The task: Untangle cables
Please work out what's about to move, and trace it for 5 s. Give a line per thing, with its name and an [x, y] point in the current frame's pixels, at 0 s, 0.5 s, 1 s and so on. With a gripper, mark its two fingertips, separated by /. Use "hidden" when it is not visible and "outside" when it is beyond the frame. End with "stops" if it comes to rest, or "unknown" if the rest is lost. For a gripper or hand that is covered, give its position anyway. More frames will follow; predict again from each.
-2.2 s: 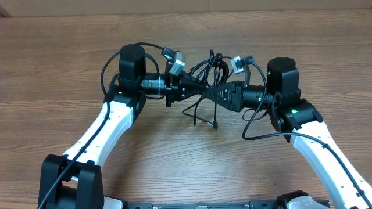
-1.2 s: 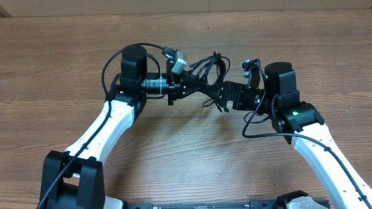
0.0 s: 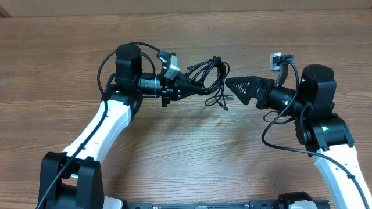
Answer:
tangled black cables: [212, 80] [213, 77] [212, 76] [210, 77] [207, 78] [207, 78] [211, 82] [217, 90] [219, 91] [221, 93] [201, 99]
robot's left gripper: [202, 89]/[202, 89] [202, 88]/[202, 88] [202, 87]/[202, 88] [202, 84]/[202, 85] [198, 80]/[198, 81] [197, 82]/[198, 82] [202, 91]/[202, 92] [214, 106]/[214, 106] [214, 106]/[214, 106] [213, 103]/[213, 103] [212, 101]/[212, 101]
robot's right gripper: [228, 81]/[243, 82] [229, 78]/[238, 90] [218, 96]/[232, 90] [206, 94]/[206, 94] [204, 105]/[204, 105] [206, 103]/[206, 103] [210, 94]/[210, 93] [215, 91]/[215, 91] [210, 94]/[220, 88] [209, 94]/[230, 83] [211, 92]/[233, 82]

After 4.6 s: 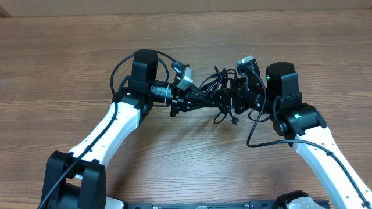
tangled black cables: [221, 93] [196, 100] [171, 107] hidden hidden hidden [163, 105] stops
robot's left gripper: [213, 103]/[213, 103] [209, 100]/[209, 100] [172, 96]/[172, 96] [165, 95]/[165, 95] [130, 96]/[130, 96] [146, 89]/[146, 89] [168, 103]/[188, 108] [148, 98]/[172, 102] [142, 103]/[154, 100] [150, 107]/[157, 105] [152, 111]/[152, 111]

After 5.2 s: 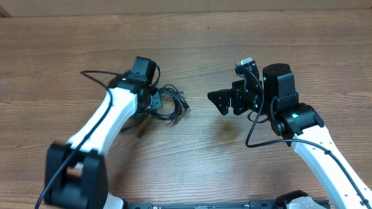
tangled black cables: [163, 106] [165, 105] [167, 103] [168, 101] [171, 99] [181, 103] [184, 108] [186, 107] [188, 105] [193, 112] [194, 113]
robot's left gripper: [150, 106]/[150, 106] [150, 104]/[150, 104] [152, 104]/[152, 104] [156, 98]/[156, 98] [157, 90]/[157, 90] [171, 94]/[171, 94] [179, 97]/[180, 97] [179, 96]/[179, 96] [183, 94]/[183, 94] [183, 104]/[191, 104] [179, 107]/[187, 108]
robot's right gripper: [210, 95]/[232, 85] [208, 96]/[228, 87] [206, 91]/[225, 86] [199, 88]/[212, 98] [180, 95]/[190, 102] [185, 82]/[193, 95] [189, 90]/[196, 99] [194, 93]/[201, 102] [217, 95]/[227, 105] [227, 98]/[241, 112] [226, 98]/[242, 112]

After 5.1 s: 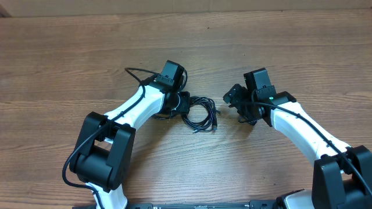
tangled black cables: [194, 113] [196, 116] [191, 116] [190, 116] [188, 111] [184, 103] [189, 102] [195, 107] [194, 108] [193, 107] [191, 103]
robot's left gripper: [180, 109]/[189, 108] [184, 125]/[196, 119] [164, 112]/[174, 107] [174, 125]/[192, 108] [184, 132]/[190, 124] [177, 109]/[177, 109] [176, 99]/[177, 99] [188, 106]/[188, 106] [184, 107]/[184, 107] [184, 103]/[184, 103] [180, 99]/[181, 99]
robot's right gripper: [226, 98]/[243, 112] [226, 97]/[243, 113] [226, 99]/[244, 115] [227, 102]/[247, 118] [228, 104]/[249, 120] [223, 107]/[241, 122] [207, 104]/[218, 107] [200, 112]/[209, 107] [200, 108]/[212, 101] [206, 112]/[210, 110] [204, 112]/[204, 112]

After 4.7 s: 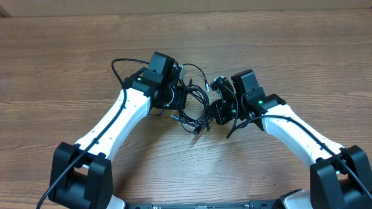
tangled black cables: [192, 106] [191, 100] [189, 94] [194, 94] [192, 102] [194, 105] [195, 106] [195, 105] [195, 101] [194, 99] [194, 98]
robot's left gripper: [183, 101]/[184, 101] [178, 96]/[178, 96] [178, 98]/[179, 98] [178, 97]/[178, 97] [176, 95]/[177, 95] [179, 95]/[179, 95] [186, 96]/[186, 96] [187, 94]/[187, 95] [179, 89]/[179, 89] [173, 87]/[174, 87] [157, 98]/[178, 87]
robot's right gripper: [208, 111]/[208, 111] [204, 109]/[204, 109] [206, 89]/[206, 89] [242, 81]/[243, 82] [220, 88]/[241, 83] [199, 107]/[210, 94] [199, 107]/[206, 100] [200, 106]/[200, 106] [205, 101]/[205, 101] [235, 87]/[248, 83] [227, 92]/[246, 88]

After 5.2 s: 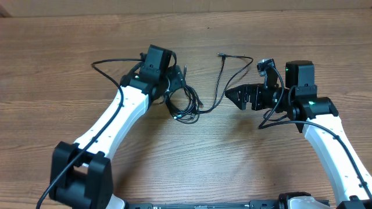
tangled black cables: [194, 98] [194, 98] [194, 93] [187, 87] [184, 87] [183, 88] [183, 88] [180, 91] [185, 92] [192, 92] [198, 99]
robot's left gripper: [164, 85]/[182, 77] [181, 89]/[194, 83] [195, 84]/[195, 84] [183, 67]/[184, 67] [176, 75]/[184, 72] [152, 83]/[177, 71] [143, 89]/[168, 77] [142, 93]/[166, 82] [153, 102]/[177, 90] [185, 110]/[205, 101] [203, 112]/[203, 112]
robot's right gripper: [227, 93]/[247, 90] [227, 95]/[246, 93] [226, 101]/[246, 101] [219, 98]/[238, 109] [217, 94]/[238, 109] [212, 82]/[233, 93] [199, 79]/[211, 85] [197, 96]/[198, 96] [206, 85]/[207, 85] [211, 84]/[211, 84] [216, 88]/[216, 88]

